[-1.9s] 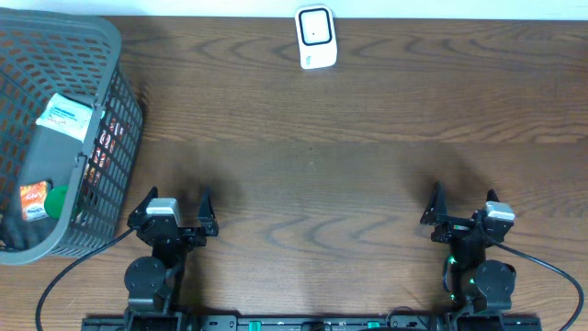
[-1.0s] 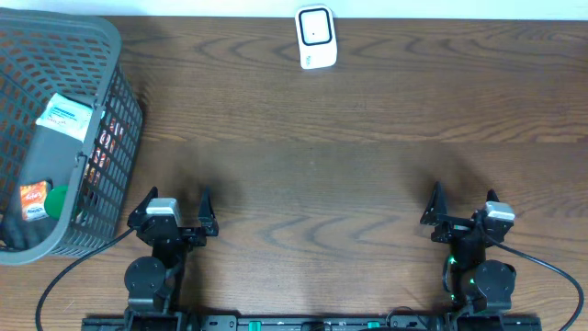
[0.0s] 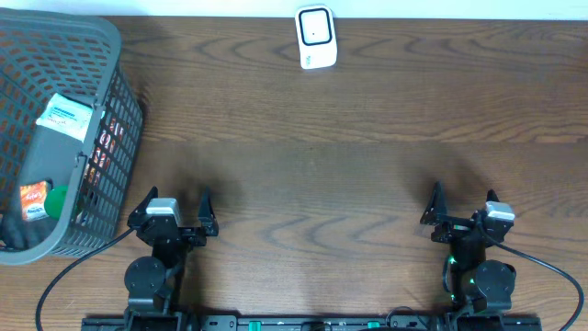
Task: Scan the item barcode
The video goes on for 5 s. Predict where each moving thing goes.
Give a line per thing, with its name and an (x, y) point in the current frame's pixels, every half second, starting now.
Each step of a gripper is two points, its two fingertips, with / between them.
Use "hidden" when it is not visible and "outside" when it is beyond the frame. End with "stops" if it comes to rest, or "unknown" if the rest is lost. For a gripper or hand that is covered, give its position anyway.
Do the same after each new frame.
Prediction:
robot's left gripper: (158, 190)/(205, 189) (158, 190)/(205, 189) (158, 190)/(205, 189) (158, 190)/(205, 189) (158, 190)/(205, 189) (174, 182)/(222, 192) (191, 168)/(237, 181) (198, 140)/(243, 155) (61, 97)/(126, 77) outside/(25, 117) (29, 197)/(66, 156)

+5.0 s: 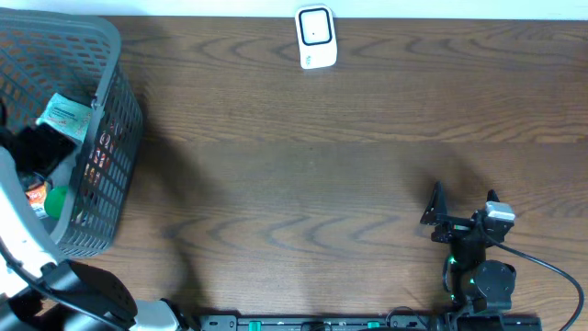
green-lidded jar: (61, 202) (61, 202) (61, 202) hidden hidden hidden (39, 169) (28, 87) (223, 75) hidden (288, 149)
robot's left gripper: (29, 197)/(66, 156) (28, 214)/(62, 173) (52, 226)/(86, 190) (71, 239)/(102, 205) (64, 236)/(96, 201) (66, 226)/(88, 202) (37, 200)/(61, 173) (16, 108)/(43, 81) (212, 86)/(244, 77) (267, 133)/(294, 117) (271, 155)/(294, 138)

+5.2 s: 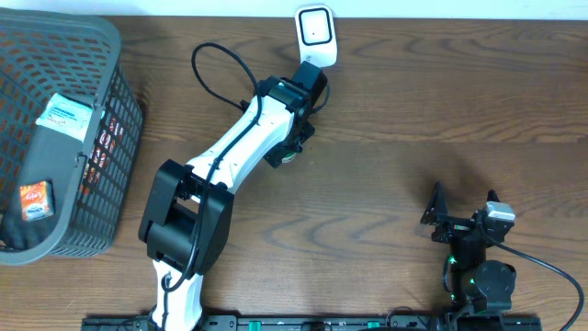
robot's left gripper: (271, 158)/(292, 138) (274, 170)/(290, 148) (280, 175)/(296, 150) (271, 172)/(295, 138) (146, 107)/(182, 61) outside/(16, 119) outside/(45, 153) outside/(27, 179) (13, 218)/(53, 188) (29, 220)/(67, 191) (38, 216)/(61, 198)

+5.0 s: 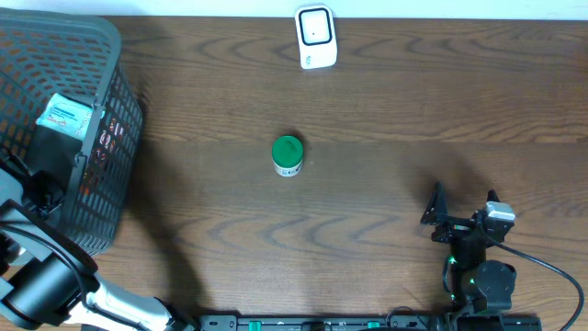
small orange pack: hidden hidden (76, 105) (207, 127) hidden hidden (242, 168) stops
robot's left gripper: (38, 216)/(61, 198) outside/(16, 174) (86, 134)/(107, 121) (202, 153)/(223, 145) (230, 179)/(246, 167) (245, 188)/(260, 150) (182, 115)/(209, 72) outside/(37, 98) (35, 153)/(82, 135) (59, 170)/(102, 157) (74, 180)/(112, 168)

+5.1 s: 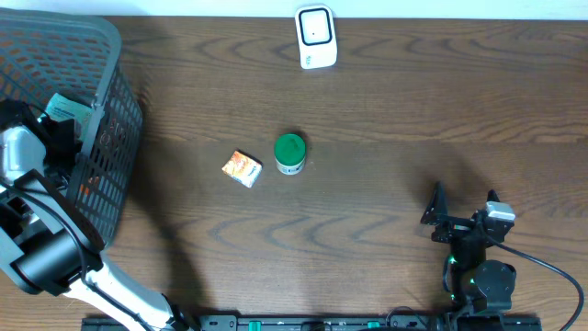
red candy bar: (101, 154) hidden hidden (33, 99) (110, 75) (269, 93) (356, 144) (367, 170) stops
robot's left gripper: (76, 179)/(108, 169) (90, 174)/(96, 172) (76, 162)/(79, 161) (25, 133)/(27, 131) (130, 104)/(132, 103) (288, 110)/(290, 111) (353, 162)/(355, 162) (334, 163)/(364, 180) (233, 52)/(294, 72) (1, 122)/(54, 78) (23, 119)/(60, 77)

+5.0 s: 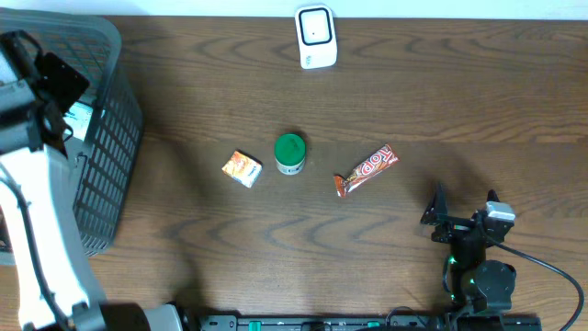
robot's left gripper: (23, 119)/(60, 77) (47, 139)/(67, 97) (70, 140)/(88, 102) (82, 147)/(97, 116) (74, 141)/(75, 140) (19, 141)/(35, 95) (44, 134)/(59, 93) (62, 139)/(77, 102) (64, 141)/(79, 104) (70, 134)/(77, 121) (68, 136)/(74, 126)

